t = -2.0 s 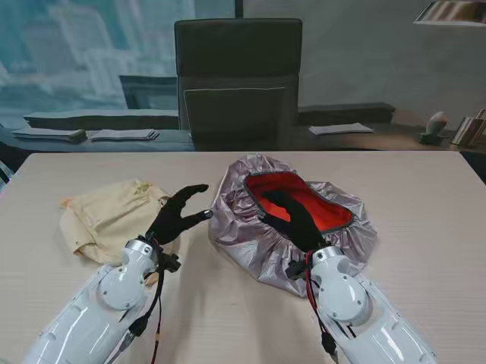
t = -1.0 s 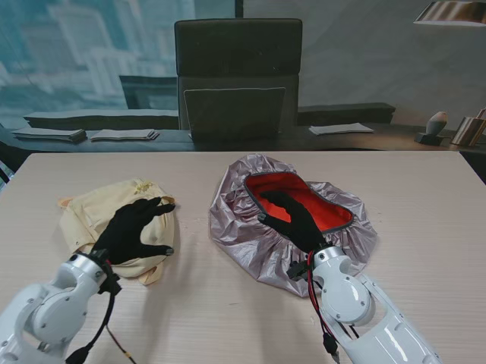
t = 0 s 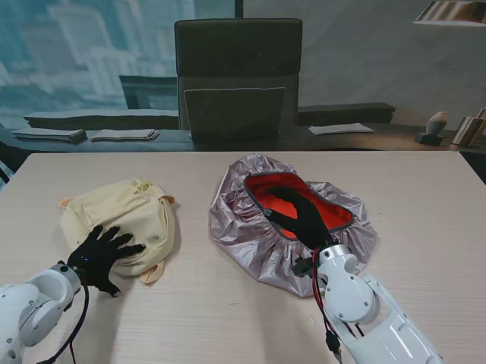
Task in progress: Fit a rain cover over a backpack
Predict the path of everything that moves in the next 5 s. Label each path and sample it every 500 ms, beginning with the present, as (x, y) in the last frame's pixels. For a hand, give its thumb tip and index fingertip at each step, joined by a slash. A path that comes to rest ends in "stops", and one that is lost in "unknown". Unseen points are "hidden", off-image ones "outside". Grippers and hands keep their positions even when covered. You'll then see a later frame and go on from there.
cream fabric backpack: (118, 226) (117, 223) (127, 217) (148, 219) (167, 226) (175, 232) (190, 223) (204, 206) (213, 198) (217, 201) (220, 204)
silver rain cover with red lining: (289, 224) (289, 224) (289, 224) (289, 224) (289, 224) (291, 224) (299, 223) stops
left hand: (117, 294)/(144, 246) (124, 267)/(137, 244) (126, 241)/(138, 222) (139, 227)/(150, 210) (155, 224)/(170, 208) (164, 223)/(178, 201) (156, 225)/(148, 157) (146, 247)/(142, 179) (158, 242)/(156, 181) (181, 220)/(177, 160) (194, 206)/(185, 175)
right hand: (266, 212)/(267, 190) (263, 216)/(263, 194) (230, 233)/(229, 197) (193, 241)/(195, 193) (183, 246)/(189, 206) (192, 233)/(192, 203) (210, 213)/(209, 183) (224, 191)/(225, 163) (227, 185)/(228, 157) (222, 193)/(219, 163) (213, 195)/(210, 165)

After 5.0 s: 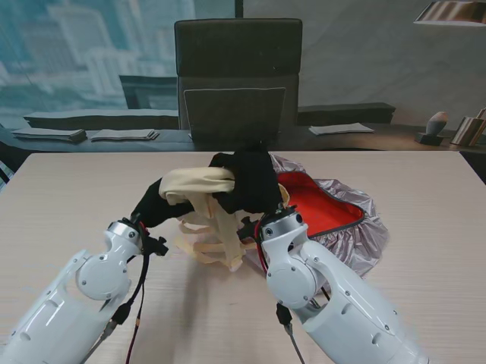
cream fabric backpack: (220, 204) (200, 202) (177, 200) (175, 191) (175, 191) (199, 165) (206, 167) (212, 174) (217, 181) (222, 212) (222, 218)
silver rain cover with red lining: (302, 222) (302, 222) (299, 223) (298, 223) (298, 223) (289, 229) (268, 235) (251, 241) (235, 246) (241, 244) (245, 241)
left hand: (194, 206)/(185, 175) (185, 191)/(172, 162) (158, 190)/(144, 163) (149, 182)/(136, 154) (148, 183)/(137, 153) (168, 158)/(154, 127) (175, 160)/(163, 129) (182, 165)/(172, 135) (188, 170)/(181, 141) (203, 199)/(200, 171) (208, 204)/(206, 178)
right hand: (213, 195)/(210, 165) (215, 197)/(210, 163) (286, 202)/(280, 167) (320, 196)/(339, 166) (330, 206)/(352, 183) (307, 229)/(325, 212) (294, 243)/(304, 220) (287, 256)/(290, 224) (280, 268)/(276, 227) (294, 276)/(289, 236) (306, 251)/(296, 240)

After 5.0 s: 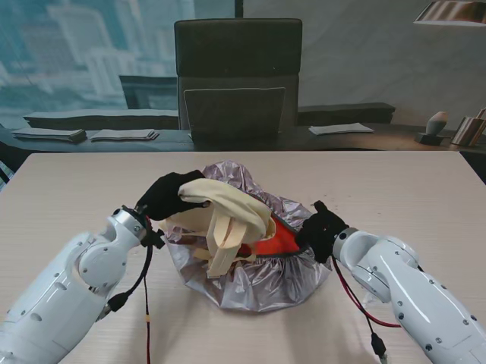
cream fabric backpack: (222, 218) (231, 189) (233, 207) (235, 223) (232, 225) (227, 222) (228, 222) (230, 224) (231, 226) stops
silver rain cover with red lining: (245, 241) (242, 239) (240, 234) (241, 226) (236, 219) (231, 217) (230, 219) (232, 220) (233, 221) stops
left hand: (208, 204)/(206, 178) (218, 174)/(212, 150) (219, 196)/(214, 170) (202, 224)/(215, 200) (198, 228)/(215, 205) (200, 218)/(208, 195) (213, 219)/(216, 195) (221, 225)/(223, 201) (224, 228)/(228, 204) (226, 226)/(236, 202) (230, 225)/(240, 202)
right hand: (306, 251)/(296, 240) (295, 249)/(285, 240) (290, 242)/(281, 230) (291, 230)/(281, 216) (283, 233)/(273, 221) (275, 238)/(266, 223) (262, 236)/(253, 224) (253, 235)/(248, 200) (250, 235)/(247, 191) (248, 234)/(245, 203) (255, 231)/(251, 205)

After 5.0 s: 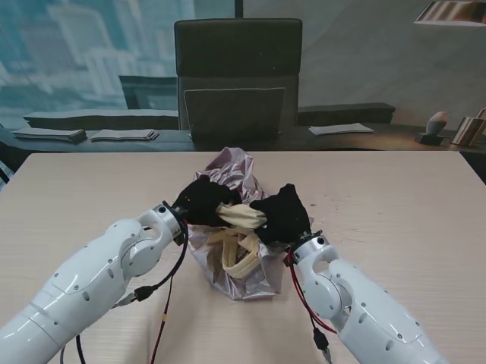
cream fabric backpack: (234, 226) (234, 232) (236, 234) (239, 237) (239, 233) (245, 226) (248, 220) (246, 216) (248, 209) (257, 201) (256, 201)
silver rain cover with red lining: (235, 224) (241, 230) (245, 234) (248, 239) (247, 239) (247, 238) (245, 237) (243, 238) (242, 237) (241, 233) (239, 234)
left hand: (230, 225)/(240, 202) (198, 191)/(207, 174) (193, 203)/(203, 187) (193, 226)/(206, 209) (191, 223)/(203, 206) (189, 223)/(197, 207) (174, 227)/(182, 212) (173, 223)/(179, 209) (174, 213)/(179, 198) (169, 222)/(177, 207) (166, 236)/(174, 221)
right hand: (255, 231)/(251, 205) (269, 235)/(262, 212) (274, 234)/(267, 210) (277, 232)/(273, 206) (275, 228)/(273, 203) (288, 219)/(285, 194) (293, 213)/(292, 186) (291, 211)/(292, 183) (290, 209)/(294, 180) (298, 203)/(309, 175) (297, 199)/(309, 172)

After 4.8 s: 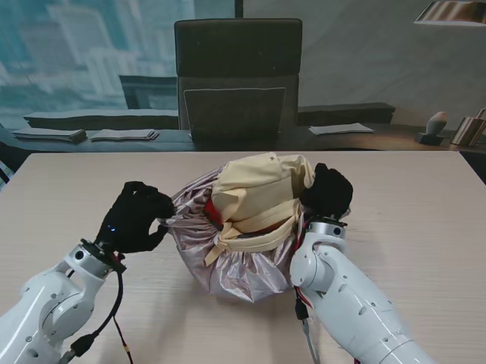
cream fabric backpack: (260, 196) (248, 208) (239, 217) (240, 218) (245, 211) (247, 199) (235, 207) (231, 212) (231, 214) (228, 220) (230, 220)
silver rain cover with red lining: (240, 230) (238, 241) (235, 249) (237, 242) (241, 233) (238, 229) (232, 235) (231, 241) (232, 243) (225, 249) (223, 254)
left hand: (166, 227)/(173, 213) (167, 250)/(174, 234) (167, 255)/(176, 243) (175, 234)/(185, 233) (184, 237)/(193, 233) (178, 232)/(188, 226) (186, 231)/(204, 221) (191, 237)/(202, 225) (198, 241)/(210, 229) (175, 252)/(190, 234) (165, 258)/(179, 237)
right hand: (301, 197)/(314, 170) (292, 201)/(300, 175) (285, 204)/(289, 179) (284, 203)/(288, 179) (285, 199)/(292, 178) (286, 194)/(298, 177) (275, 206)/(285, 184) (270, 212)/(278, 189) (268, 214)/(277, 190) (272, 215)/(278, 193) (278, 211)/(285, 190)

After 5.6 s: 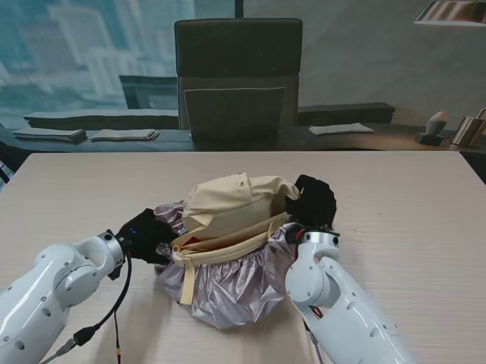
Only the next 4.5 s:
cream fabric backpack: (236, 215) (233, 213) (236, 210) (236, 214) (234, 216) (234, 225) (228, 236) (228, 237) (231, 238) (232, 238)
silver rain cover with red lining: (226, 256) (222, 250) (221, 246) (225, 244) (229, 241) (228, 247) (226, 246) (225, 241) stops
left hand: (168, 261)/(178, 240) (163, 256)/(173, 233) (159, 256)/(167, 230) (164, 246)/(172, 226) (169, 227)/(178, 210) (186, 224)/(194, 208) (177, 236)/(187, 224) (169, 232)/(178, 220) stops
right hand: (286, 202)/(296, 184) (283, 202)/(291, 182) (286, 203)/(293, 181) (284, 206)/(288, 179) (281, 210)/(281, 180) (274, 223)/(263, 196) (269, 231)/(252, 207) (272, 241)/(249, 212) (280, 243)/(264, 211) (304, 263)/(290, 246)

